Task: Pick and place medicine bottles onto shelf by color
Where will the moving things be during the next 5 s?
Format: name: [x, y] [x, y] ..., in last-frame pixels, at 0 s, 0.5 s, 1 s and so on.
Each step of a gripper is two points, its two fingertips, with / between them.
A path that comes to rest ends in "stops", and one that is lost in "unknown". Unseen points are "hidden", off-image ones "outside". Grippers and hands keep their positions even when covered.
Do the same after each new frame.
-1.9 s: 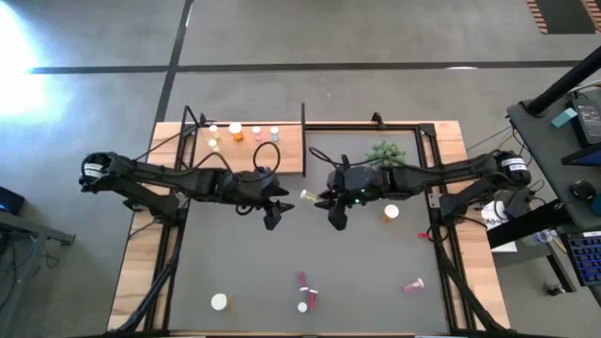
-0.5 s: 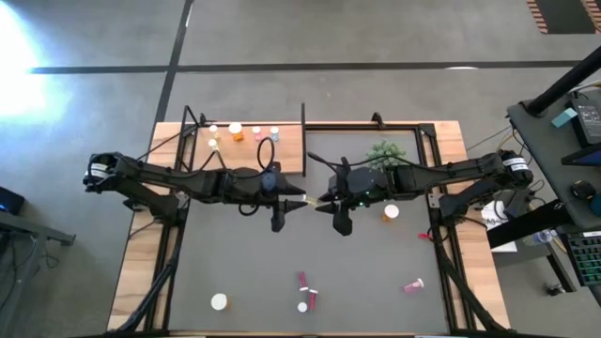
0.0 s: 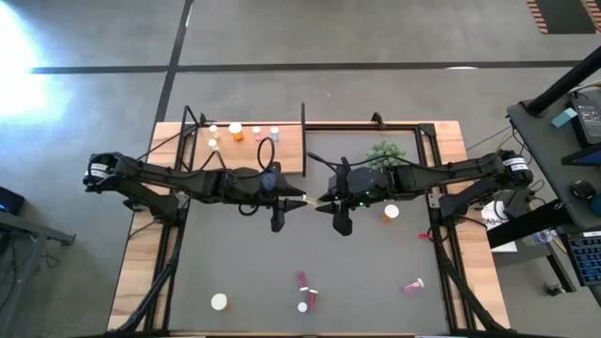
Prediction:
yellow bottle with white cap: [313, 201] [312, 201] [292, 184] hidden hidden hidden hidden hidden hidden hidden hidden
robot's left gripper: [306, 195]/[307, 201] [306, 194]/[307, 201] [287, 179]/[289, 184] [246, 162]/[250, 166] [214, 160]/[218, 164] [211, 160]/[215, 164] [211, 159]/[215, 163] [211, 159]/[216, 163] [210, 159]/[216, 164] [208, 154]/[215, 161] [212, 149]/[219, 156]
robot's right gripper: [316, 209]/[316, 202] [324, 210]/[325, 198] [334, 209]/[336, 195] [336, 211]/[338, 196] [335, 205]/[338, 191] stops

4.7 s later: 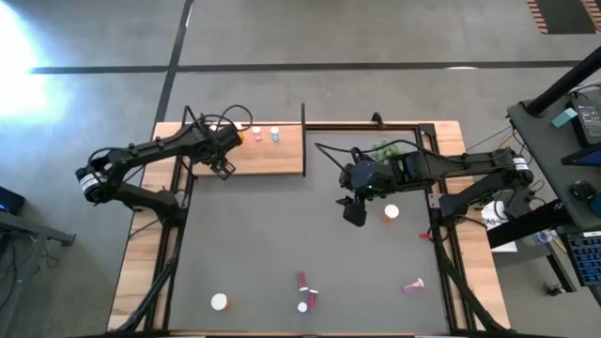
robot's left gripper: [209, 154]/[216, 161] [219, 149]/[227, 155] [243, 163]/[250, 170] [273, 185]/[279, 192] [286, 208]/[290, 215] [286, 212]/[289, 220] [286, 216]/[287, 225] [285, 219]/[286, 228] [292, 216]/[293, 226] stops
robot's right gripper: [335, 202]/[338, 188] [335, 202]/[338, 189] [347, 219]/[351, 206] [368, 253]/[374, 241] [383, 284]/[393, 275] [391, 299]/[406, 297] [397, 305]/[408, 296] [405, 304]/[406, 288] [413, 303]/[409, 287] [414, 303]/[411, 287] [412, 306]/[410, 299]

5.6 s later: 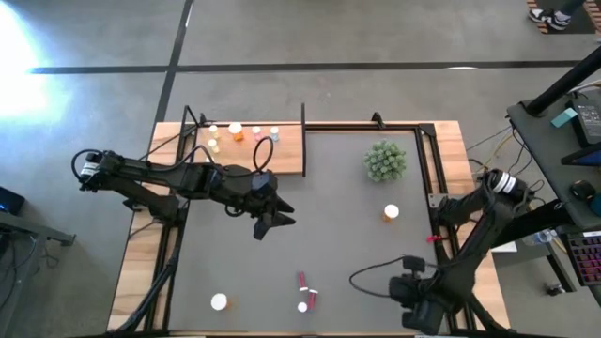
pink bottle with pale cap: hidden [386, 219] [386, 169] [363, 155] [341, 142] [324, 141] [309, 143] [301, 144] stops
robot's left gripper: [294, 213]/[295, 222] [301, 207]/[301, 218] [308, 156]/[311, 171] [296, 113]/[304, 126] [305, 120]/[309, 134] [304, 123]/[305, 138] [300, 131]/[299, 149] [304, 139]/[301, 157] [303, 138]/[301, 155] [306, 142]/[304, 155] [305, 132]/[302, 157]
robot's right gripper: [401, 306]/[401, 299] [381, 221]/[384, 215] [384, 164]/[388, 160] [381, 129]/[383, 123] [352, 130]/[353, 123] [334, 134]/[336, 125] [318, 136]/[320, 126] [313, 138]/[315, 128] stops

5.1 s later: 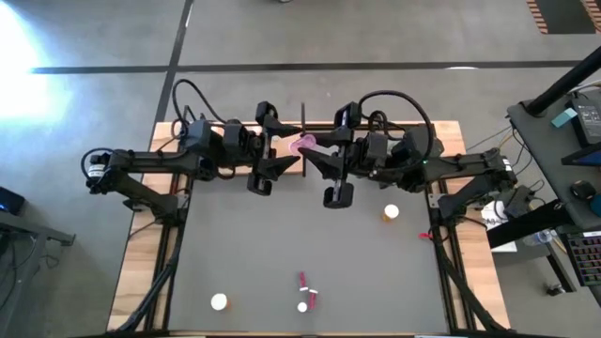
pink bottle with pale cap: [303, 145] [300, 147] [296, 149] [295, 149] [295, 148] [295, 148] [289, 151] [280, 157] [257, 168] hidden hidden
robot's left gripper: [303, 131]/[301, 156] [299, 138]/[294, 164] [301, 139]/[296, 165] [301, 142]/[297, 161] [300, 147]/[298, 157] [300, 147]/[298, 157] [319, 162]/[319, 171] [286, 162]/[288, 168] [249, 165]/[251, 170] [226, 188]/[228, 193] [218, 197]/[220, 202]
robot's right gripper: [313, 140]/[314, 130] [310, 141]/[311, 132] [303, 145]/[305, 136] [304, 145]/[305, 135] [303, 145]/[305, 136] [305, 145]/[307, 131] [326, 156]/[330, 135] [338, 154]/[344, 137] [338, 150]/[346, 134] [339, 147]/[347, 131] [339, 155]/[347, 138]

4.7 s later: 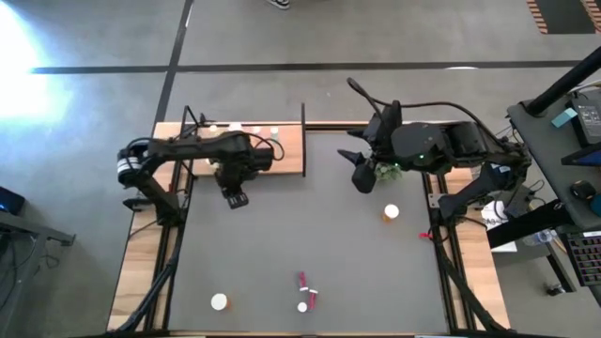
robot's left gripper: [223, 191]/[226, 197] [214, 202]/[216, 208] [212, 210]/[214, 215] [222, 211]/[224, 216] [227, 211]/[229, 216] [233, 210]/[235, 216] [236, 209]/[238, 215] [234, 207]/[238, 216] stops

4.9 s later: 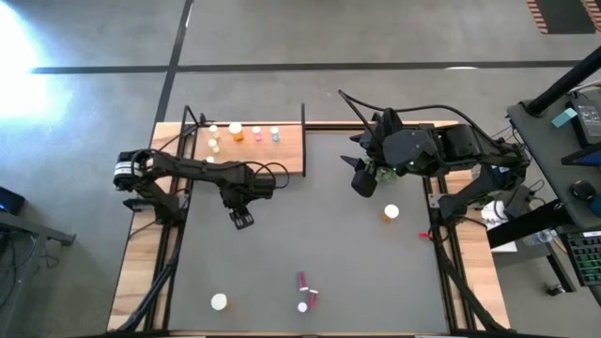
robot's left gripper: [231, 206]/[235, 215] [232, 207]/[235, 214] [237, 207]/[240, 214] [237, 208]/[241, 215] [238, 210]/[240, 214] [245, 203]/[247, 209] [252, 177]/[254, 182] [250, 163]/[252, 168] [254, 156]/[256, 161] [249, 153]/[252, 158] [248, 155]/[250, 160]

